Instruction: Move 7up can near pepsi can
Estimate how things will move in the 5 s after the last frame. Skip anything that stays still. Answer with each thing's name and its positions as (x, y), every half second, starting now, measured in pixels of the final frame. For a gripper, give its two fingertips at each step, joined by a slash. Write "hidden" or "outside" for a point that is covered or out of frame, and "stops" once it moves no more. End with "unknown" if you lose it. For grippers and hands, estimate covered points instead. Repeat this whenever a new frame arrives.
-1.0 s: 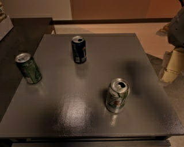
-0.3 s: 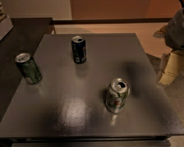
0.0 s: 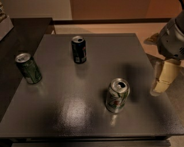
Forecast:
silver 7up can: (117, 96) (117, 96) (117, 96) (117, 95) (116, 91) (113, 86) (107, 75) (100, 64) (94, 56) (95, 54) (95, 54)
robot gripper: (144, 42)/(153, 94) (132, 49)/(144, 103) (120, 57)/(136, 111) (112, 64)/(127, 113) (110, 71)/(120, 103) (107, 72)/(112, 93) (101, 61)/(104, 80) (96, 51)/(95, 68) (91, 42)/(89, 59) (91, 41)/(89, 57) (93, 42)/(90, 57)

